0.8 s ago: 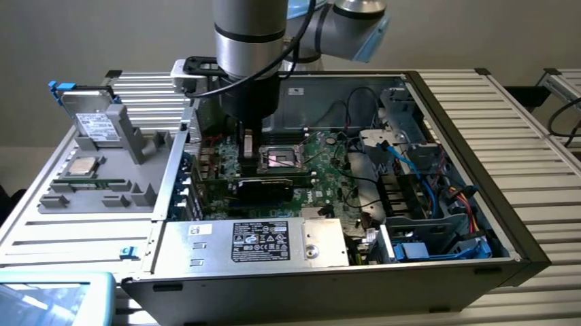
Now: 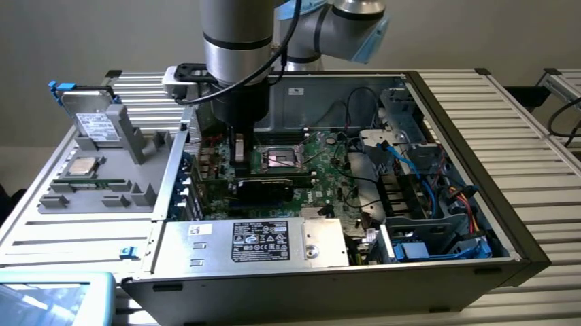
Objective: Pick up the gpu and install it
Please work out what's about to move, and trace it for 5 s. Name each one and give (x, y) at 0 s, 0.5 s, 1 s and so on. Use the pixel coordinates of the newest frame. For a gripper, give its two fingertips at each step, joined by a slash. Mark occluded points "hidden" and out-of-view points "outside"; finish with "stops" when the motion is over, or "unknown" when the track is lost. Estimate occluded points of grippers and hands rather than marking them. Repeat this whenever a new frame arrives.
gripper: (243, 173)/(243, 174) (243, 176)/(243, 177) (243, 179)/(243, 180) (242, 180)/(242, 181) (245, 174)/(245, 175) (259, 175)/(259, 176) (262, 175)/(263, 176) (263, 178)/(263, 179) (262, 181)/(262, 182) (262, 176)/(262, 177) (258, 169)/(258, 170)

